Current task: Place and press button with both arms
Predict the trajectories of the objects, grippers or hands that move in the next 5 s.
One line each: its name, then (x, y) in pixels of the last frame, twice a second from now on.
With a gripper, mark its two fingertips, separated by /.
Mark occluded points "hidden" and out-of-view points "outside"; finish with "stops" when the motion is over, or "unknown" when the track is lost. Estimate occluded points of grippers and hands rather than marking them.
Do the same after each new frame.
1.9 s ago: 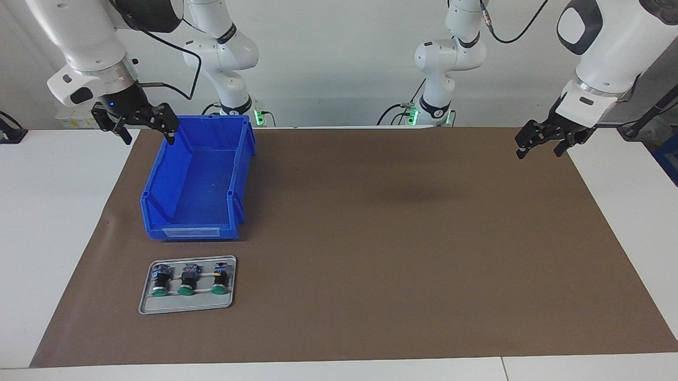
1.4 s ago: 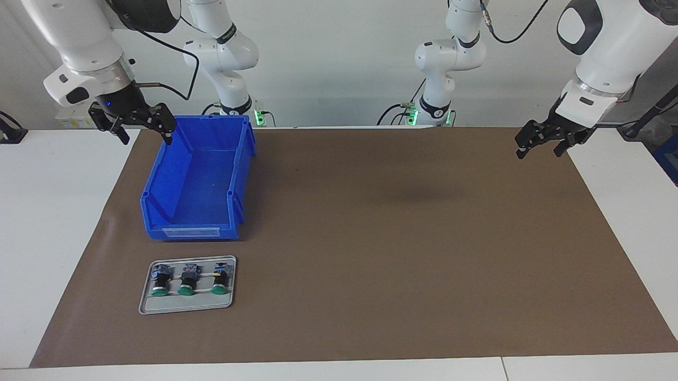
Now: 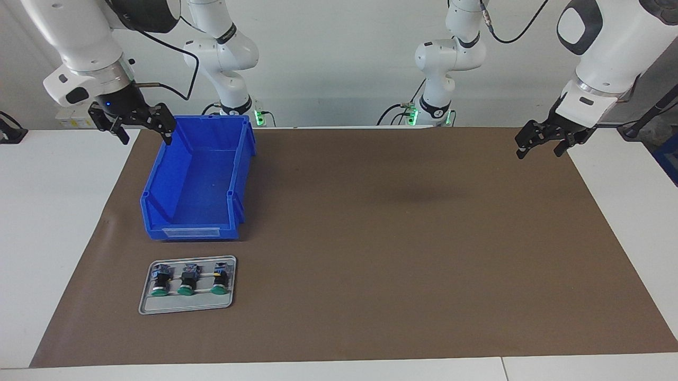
green-capped push button: (189, 279) (189, 279) (189, 279) (189, 279) (189, 279) (189, 279) (189, 279) (189, 279) (178, 281) (193, 258) (270, 229)
robot's right gripper: (128, 141)/(168, 142) (128, 141)/(168, 142) (128, 142)/(167, 143) (138, 180)/(176, 180) (150, 247)/(184, 248) (164, 271)/(196, 272) (176, 277)/(202, 276) (181, 279)/(197, 278) (174, 281)/(189, 281) (180, 252)/(195, 253) (272, 226)/(286, 231)

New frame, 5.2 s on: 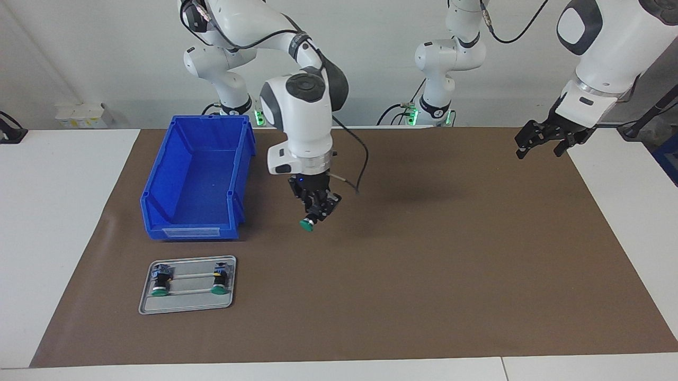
green-capped push button: (312, 217) (366, 201) (383, 206) stops
robot's left gripper: (522, 155)/(557, 153) (519, 155)/(554, 153) (523, 156)/(559, 153) (527, 169)/(566, 171) (500, 168)/(539, 180) (454, 166)/(484, 187) (433, 175)/(454, 199) (396, 183)/(410, 207) (378, 200)/(389, 223) stops
robot's right gripper: (311, 211)/(323, 218) (365, 194)/(372, 203) (382, 202)/(388, 211) (388, 201)/(394, 210) (385, 202)/(392, 212) (372, 204)/(386, 223) (310, 205)/(331, 222) (228, 222)/(257, 235) (168, 198)/(201, 206) (138, 144)/(174, 150) (125, 129)/(164, 133)

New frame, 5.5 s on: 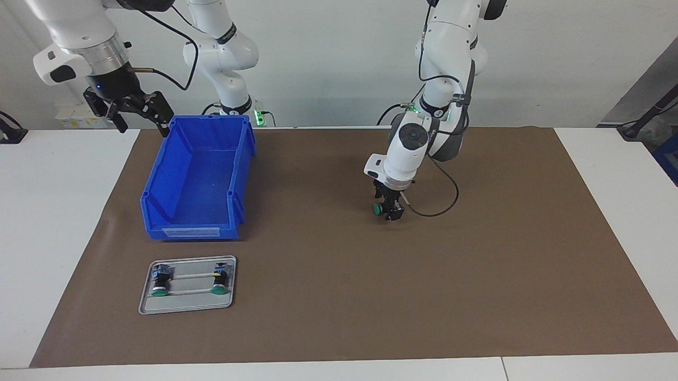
green-capped push button: (387, 207) (387, 207) (387, 207) (386, 205) (386, 205) (389, 211) (393, 216) (405, 216) (419, 212) (430, 204) (426, 210)
robot's left gripper: (377, 198)/(387, 218) (372, 196)/(382, 216) (373, 198)/(382, 215) (375, 200)/(381, 213) (375, 203)/(380, 213) (378, 207)/(383, 215) (383, 214)/(388, 223) (395, 214)/(400, 224) (408, 208)/(413, 218) (420, 201)/(424, 212) (420, 201)/(424, 212)

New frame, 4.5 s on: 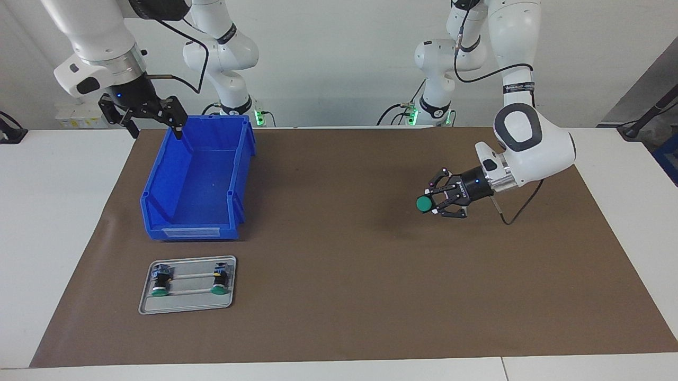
green-capped push button: (430, 204) (426, 210) (423, 216) (413, 214) (409, 211) (402, 203) (401, 199) (402, 195) (403, 191) stops
robot's left gripper: (419, 201)/(424, 212) (420, 201)/(424, 212) (414, 213)/(419, 223) (406, 213)/(410, 222) (403, 208)/(407, 217) (396, 200)/(400, 209) (394, 197)/(398, 206) (393, 191)/(400, 209) (395, 187)/(404, 211) (393, 184)/(401, 207) (391, 179)/(399, 202)

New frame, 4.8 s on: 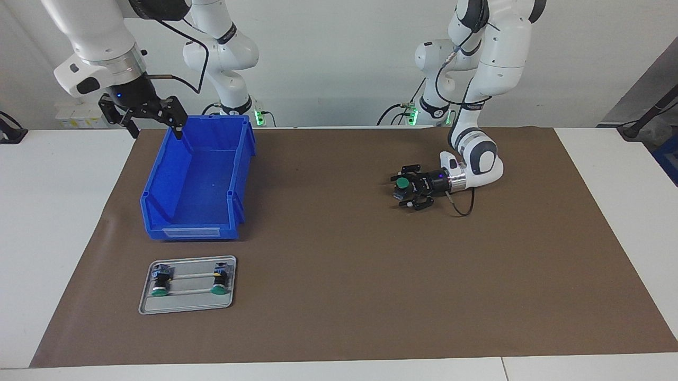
robot's left gripper: (392, 181)/(400, 204) (391, 178)/(399, 201) (394, 167)/(402, 192) (426, 175)/(439, 207) (505, 173)/(533, 203) (499, 149)/(538, 166) (432, 154)/(461, 156) (414, 190)/(416, 190) (409, 186)/(410, 186) (404, 186)/(405, 186) (404, 188)/(405, 188)

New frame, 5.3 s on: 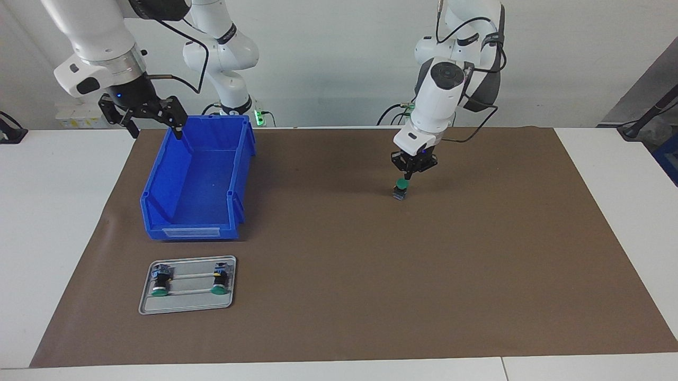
robot's left gripper: (407, 177)/(407, 177) (478, 156)/(484, 157) (524, 142)/(555, 143) (502, 138)/(540, 141) (498, 148)/(534, 149) (498, 151)/(533, 151) (507, 153)/(544, 154) (508, 157)/(545, 159) (510, 150)/(548, 152) (511, 136)/(550, 138) (512, 143)/(549, 142)
robot's right gripper: (138, 135)/(178, 136) (138, 135)/(178, 136) (138, 135)/(178, 136) (138, 135)/(178, 136) (137, 135)/(177, 136) (189, 149)/(228, 150) (323, 163)/(346, 166) (386, 162)/(386, 162) (391, 171)/(404, 172) (387, 188)/(415, 191) (387, 187)/(414, 192)

